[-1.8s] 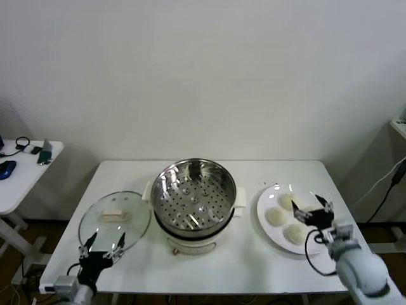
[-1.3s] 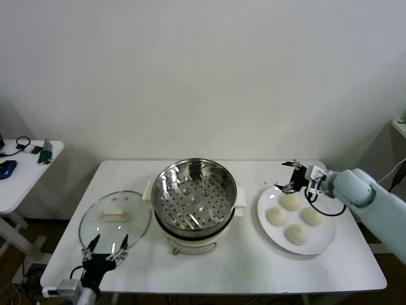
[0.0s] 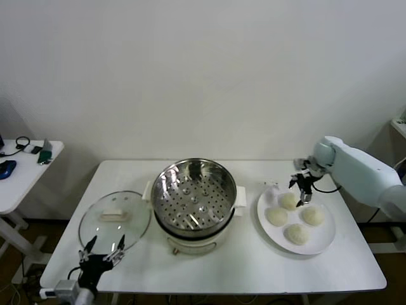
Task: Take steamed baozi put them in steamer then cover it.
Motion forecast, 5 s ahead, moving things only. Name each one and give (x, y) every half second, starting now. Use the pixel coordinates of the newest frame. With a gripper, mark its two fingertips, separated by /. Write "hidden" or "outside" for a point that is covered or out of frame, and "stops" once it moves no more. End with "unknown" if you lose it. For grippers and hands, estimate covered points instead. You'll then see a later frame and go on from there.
white baozi: (290, 201) (288, 200) (275, 196) (244, 187) (214, 179) (201, 181) (197, 182) stops
robot's left gripper: (97, 235)/(125, 233) (97, 235)/(124, 233) (97, 234)/(124, 233) (98, 232)/(126, 230) (98, 229)/(125, 229) (100, 230)/(127, 230) (100, 231)/(127, 230) (101, 230)/(129, 230) (102, 228)/(130, 229) stops
robot's right gripper: (293, 190)/(300, 209) (290, 194)/(296, 210) (285, 179)/(293, 194) (239, 132)/(255, 145) (196, 169)/(217, 174) (194, 181)/(213, 184) (189, 181)/(210, 184) (203, 159)/(226, 169) (279, 160)/(295, 181) (295, 194)/(305, 217) (284, 201)/(290, 222)

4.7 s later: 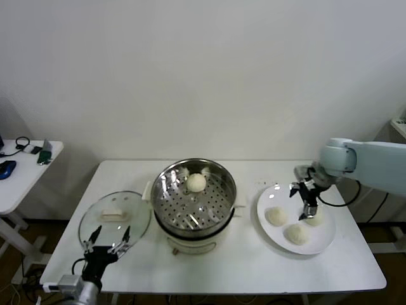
white baozi: (277, 216) (276, 216) (275, 216) (275, 214) (275, 207) (271, 180) (224, 158) (188, 175) (178, 190) (174, 196) (174, 196)
robot's left gripper: (103, 225)/(130, 225) (100, 227)/(128, 227) (101, 228)/(128, 228) (100, 227)/(128, 226) (101, 226)/(128, 226) (100, 222)/(128, 222) (101, 219)/(128, 219) (98, 219)/(126, 218) (97, 219)/(125, 218) (98, 218)/(126, 217) (101, 218)/(129, 218)
robot's right gripper: (293, 199)/(301, 222) (279, 202)/(284, 224) (277, 205)/(282, 226) (277, 206)/(281, 223) (276, 205)/(280, 221) (271, 167)/(276, 183) (210, 145)/(216, 164) (181, 173)/(187, 190) (173, 187)/(180, 203) (178, 179)/(188, 201) (250, 168)/(260, 190)

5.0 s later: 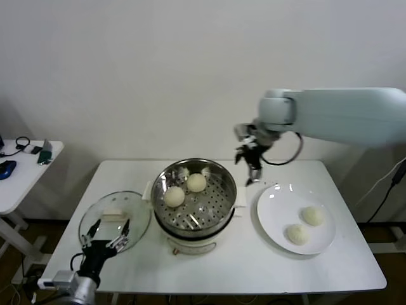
white baozi: (298, 234) (298, 234) (297, 234) (295, 233) (291, 224) (272, 187) (224, 175) (210, 193) (196, 211) (190, 218) (190, 218)
robot's right gripper: (250, 168)/(260, 190) (302, 204)/(312, 228) (301, 216)/(310, 240) (296, 224)/(303, 245) (293, 219)/(300, 238) (266, 169)/(278, 186) (207, 175)/(228, 186) (189, 207)/(211, 211) (185, 219)/(206, 222) (185, 207)/(211, 213) (250, 159)/(270, 176)

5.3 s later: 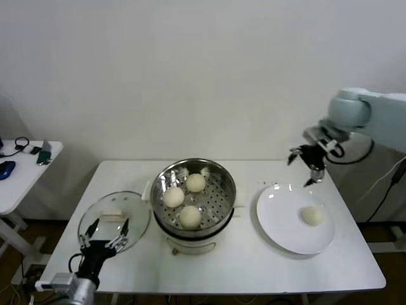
white baozi: (312, 215) (312, 215) (312, 215) (311, 215) (298, 188) (269, 169) (223, 170) (218, 190) (216, 198) stops
robot's right gripper: (296, 168)/(311, 190) (320, 190)/(330, 212) (316, 202)/(325, 223) (313, 207)/(320, 225) (310, 199)/(315, 214) (264, 150)/(269, 167) (223, 164)/(230, 182) (219, 184)/(226, 200) (217, 190)/(225, 208) (213, 181)/(223, 203) (206, 132)/(201, 156)

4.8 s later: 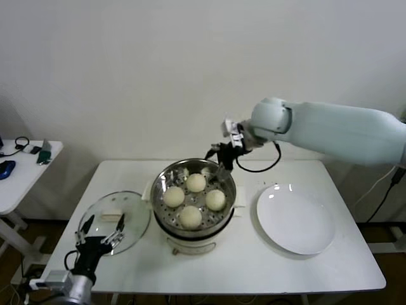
glass lid with white handle: (115, 223) (115, 223) (115, 223) (115, 223) (115, 223) (115, 223) (115, 223) (115, 223) (115, 223) (114, 224) (107, 220)
robot's left gripper: (95, 214)/(124, 213) (96, 211)/(125, 210) (97, 205)/(126, 206) (84, 206)/(115, 210) (65, 206)/(90, 216) (87, 215)/(100, 227) (98, 211)/(107, 224) (106, 202)/(113, 215) (107, 197)/(113, 210) (112, 200)/(114, 206) (111, 202)/(111, 204)
robot's right gripper: (207, 160)/(211, 184) (234, 104)/(218, 123) (295, 120)/(273, 131) (316, 187)/(293, 193) (317, 232)/(292, 233) (311, 245)/(286, 244) (312, 251)/(286, 250) (319, 254)/(292, 252) stops

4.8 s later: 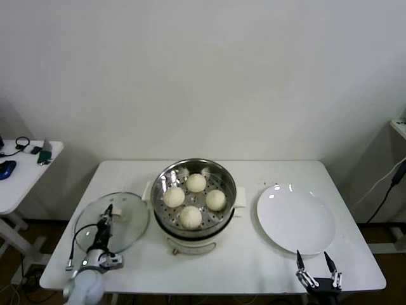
glass lid with white handle: (112, 224) (100, 215) (89, 187) (128, 177) (174, 180) (193, 187) (193, 193) stops
robot's left gripper: (112, 203)/(113, 205) (101, 195)/(101, 196) (82, 166)/(83, 168) (117, 150)/(119, 152) (165, 153)/(166, 155) (187, 159)/(188, 161) (192, 165)/(193, 167) (190, 168)/(190, 169) (190, 169)/(190, 171) (188, 164)/(190, 175) (182, 164)/(190, 183)

